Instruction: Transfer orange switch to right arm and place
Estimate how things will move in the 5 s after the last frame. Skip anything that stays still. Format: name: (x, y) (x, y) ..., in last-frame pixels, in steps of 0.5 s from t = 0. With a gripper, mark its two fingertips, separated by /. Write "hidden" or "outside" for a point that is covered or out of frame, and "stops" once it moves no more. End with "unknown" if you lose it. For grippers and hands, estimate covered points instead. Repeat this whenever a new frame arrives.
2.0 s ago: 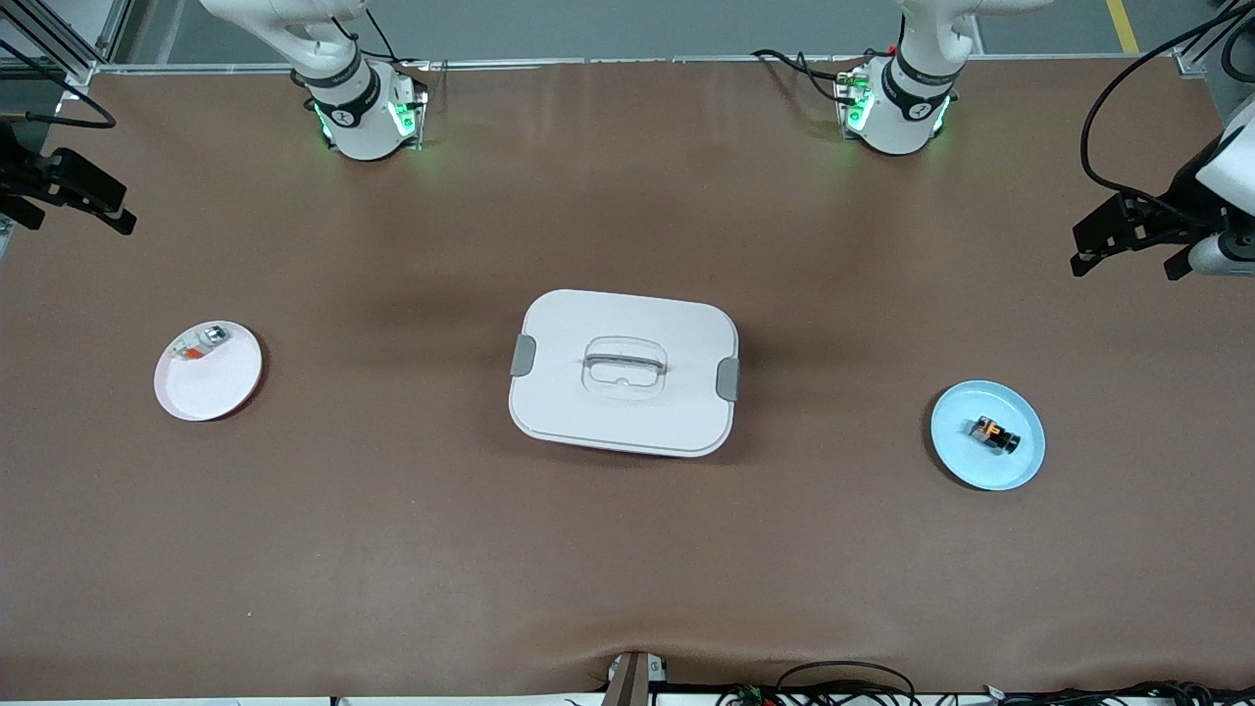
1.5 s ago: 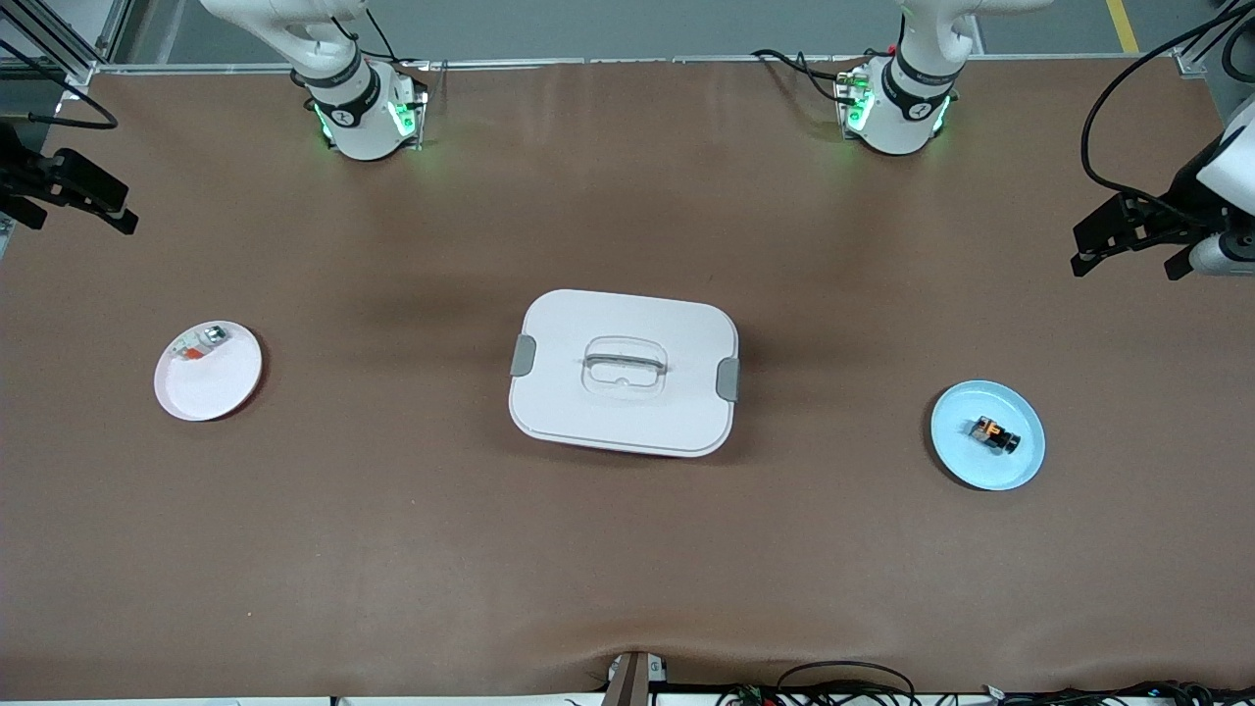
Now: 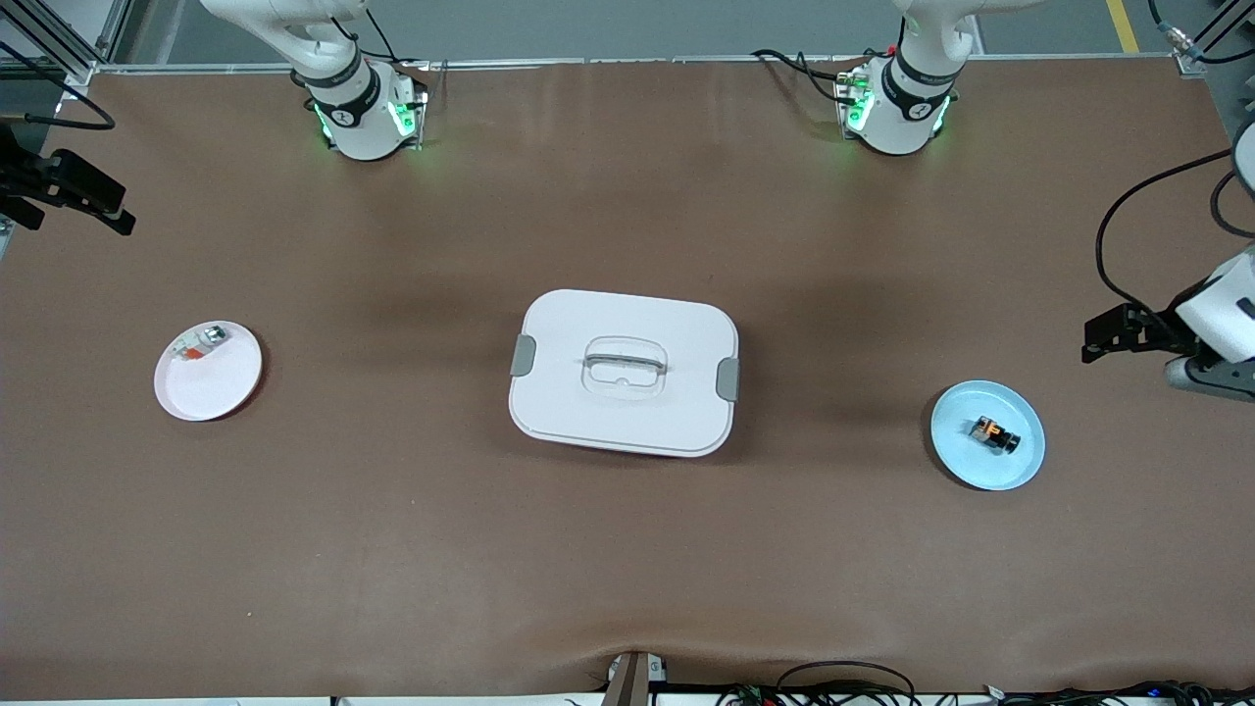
robot's left gripper: (1087, 358)/(1165, 374) (1046, 383)/(1114, 405) (1004, 402)/(1064, 427) (985, 418)/(1041, 443) (976, 421)/(1030, 447) (969, 427)/(1022, 452) (967, 429)/(1019, 454) (966, 428)/(1017, 453) (969, 431)/(1011, 452) (975, 433)/(1013, 452) (987, 439)/(1028, 457)

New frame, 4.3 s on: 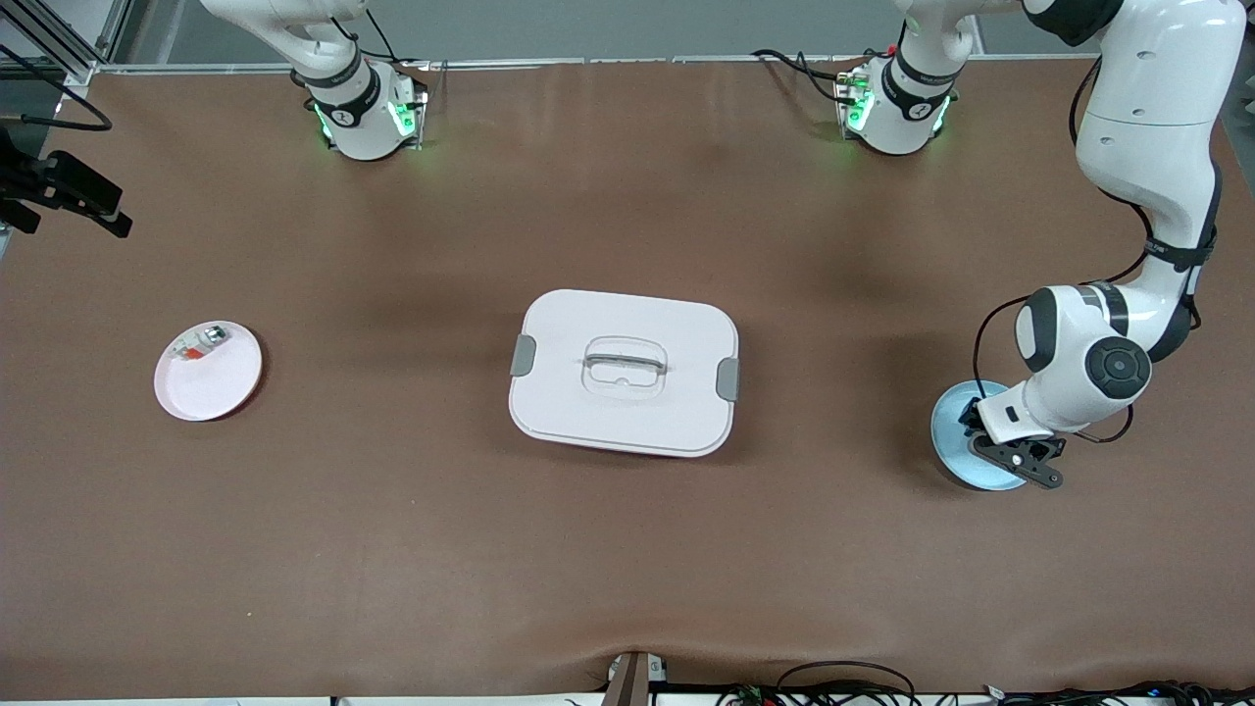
orange and black switch: hidden hidden hidden hidden hidden hidden hidden (636, 209) (599, 227) (563, 245) (537, 273)
robot's left gripper: (972, 432)/(1010, 451) (979, 438)/(1018, 457) (986, 432)/(1029, 446) (958, 405)/(1005, 410) (886, 393)/(935, 390) (781, 344)/(831, 339) (678, 269)/(728, 260) (619, 213)/(668, 202) (595, 237)/(628, 206) (554, 261)/(574, 218) (538, 299)/(549, 255)
robot's right gripper: (39, 226)/(125, 230) (39, 226)/(125, 230) (41, 227)/(126, 230) (41, 227)/(126, 231) (42, 227)/(127, 231) (39, 230)/(125, 233) (48, 238)/(135, 239) (47, 235)/(137, 234) (97, 232)/(186, 224) (224, 250)/(292, 223) (336, 279)/(383, 253)

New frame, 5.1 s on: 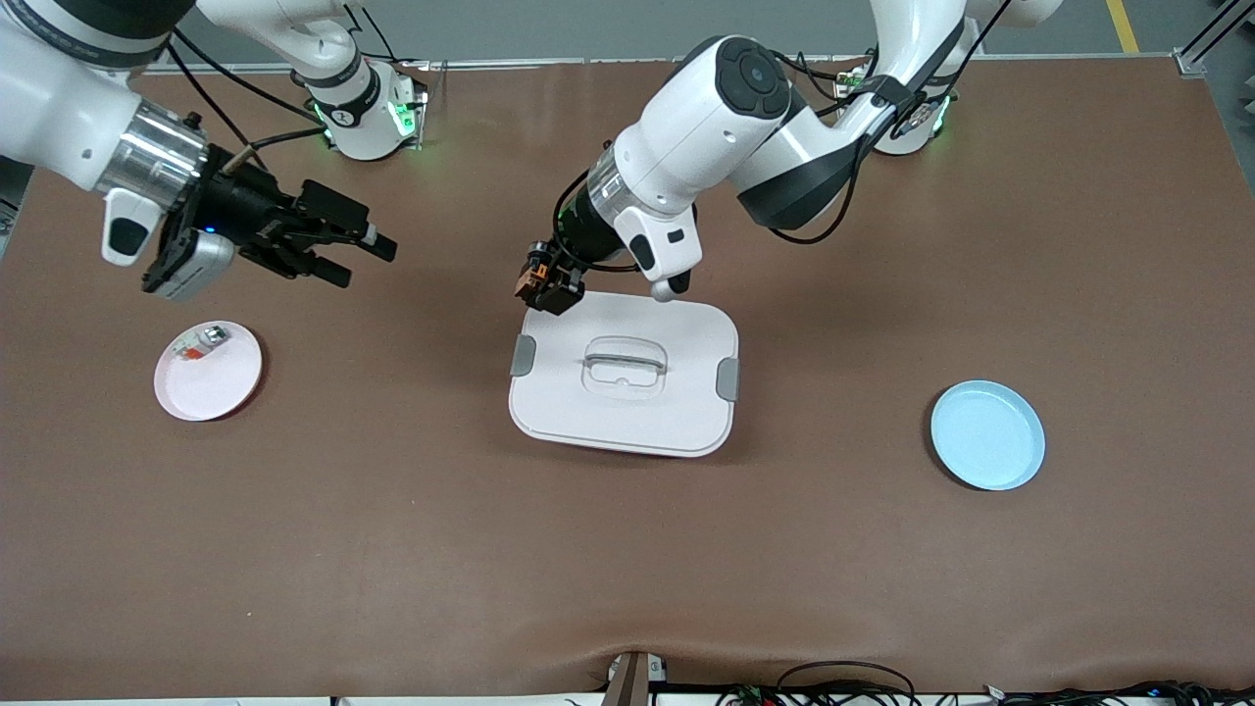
orange and black switch: (531, 280) (520, 282) (520, 284) (523, 286) (520, 285) (517, 284) (505, 289) (459, 307) (365, 326) (248, 337) (215, 346)
robot's left gripper: (533, 303)/(544, 258) (521, 307)/(531, 264) (520, 308)/(531, 264) (524, 313)/(533, 269) (519, 309)/(529, 265) (518, 309)/(528, 265) (516, 312)/(531, 260) (519, 317)/(536, 260) (534, 327)/(554, 274) (581, 309)/(610, 264) (640, 284)/(675, 244)
robot's right gripper: (352, 279)/(395, 254) (429, 269)/(469, 242) (476, 296)/(518, 273) (490, 308)/(532, 286) (505, 308)/(546, 285) (528, 304)/(547, 292) (524, 306)/(543, 295) (487, 324)/(505, 310) (371, 346)/(389, 329) (237, 354)/(257, 333) (191, 368)/(206, 343)

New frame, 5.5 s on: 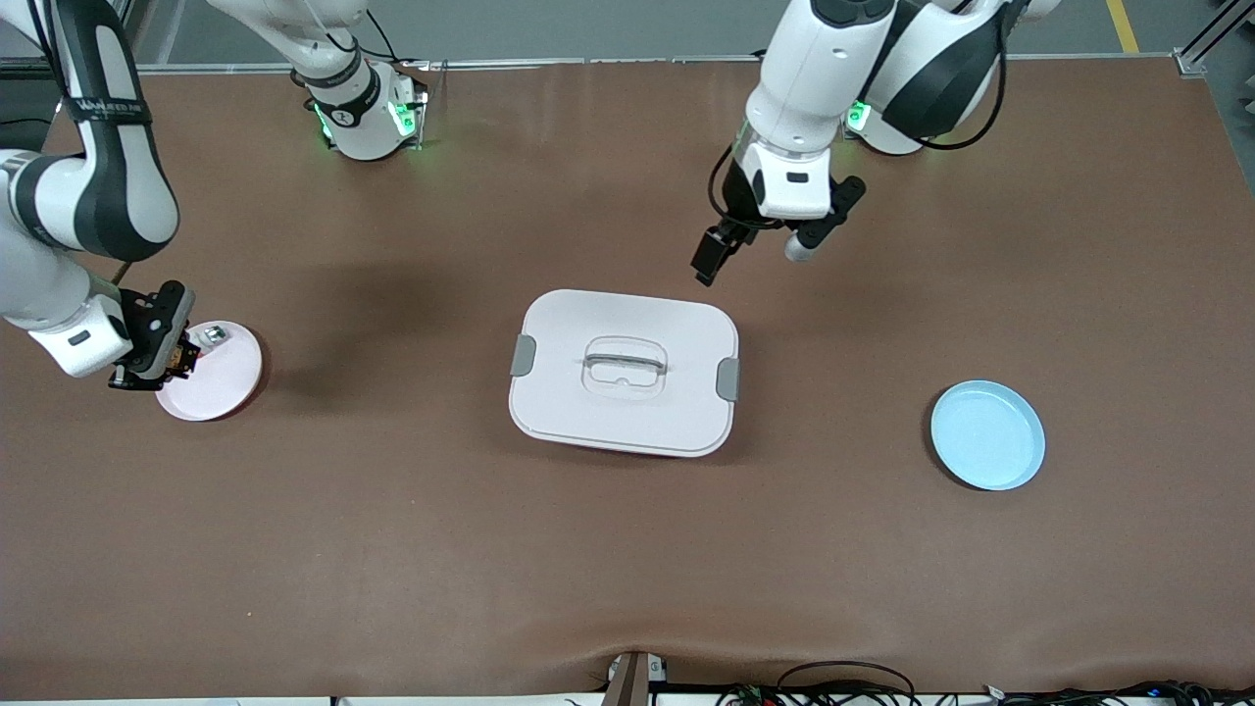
orange and black switch: (184, 355) (194, 365) (203, 372) (209, 377) stops
robot's left gripper: (704, 281)/(741, 242) (788, 277)/(833, 240) (897, 280)/(949, 250) (991, 281)/(1051, 260) (1057, 270)/(1123, 255) (1082, 280)/(1154, 267) (1100, 301)/(1174, 290) (1095, 303)/(1169, 293) (1094, 306)/(1167, 296) (1094, 307)/(1167, 297) (1067, 305)/(1144, 298)
robot's right gripper: (180, 376)/(190, 352) (195, 377)/(205, 355) (199, 390)/(208, 370) (210, 391)/(217, 371) (218, 391)/(224, 371) (210, 402)/(224, 361) (181, 389)/(201, 338) (119, 359)/(154, 306) (80, 333)/(134, 284) (56, 321)/(128, 291) (35, 305)/(115, 293)

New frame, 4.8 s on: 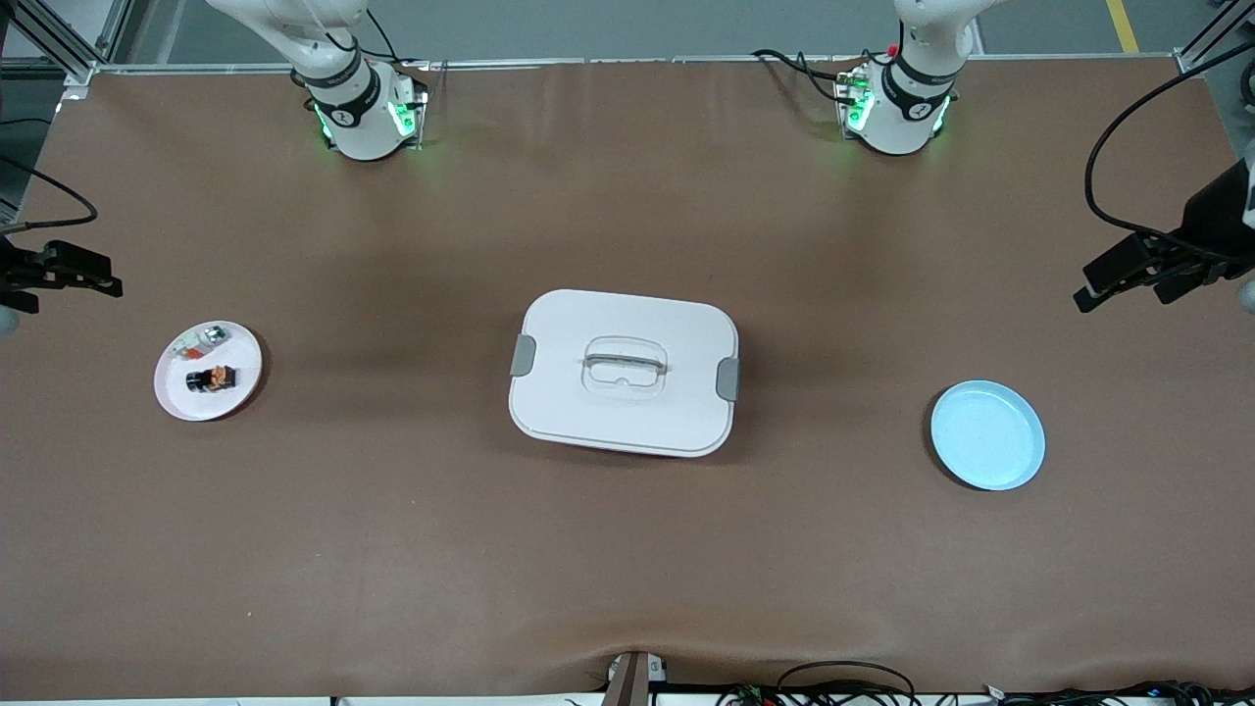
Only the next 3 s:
robot's right gripper: (40, 305)/(117, 289) (15, 306)/(98, 294) outside/(68, 270) (15, 265)/(93, 266) (4, 244)/(84, 243) (2, 238)/(83, 236) outside/(78, 225)

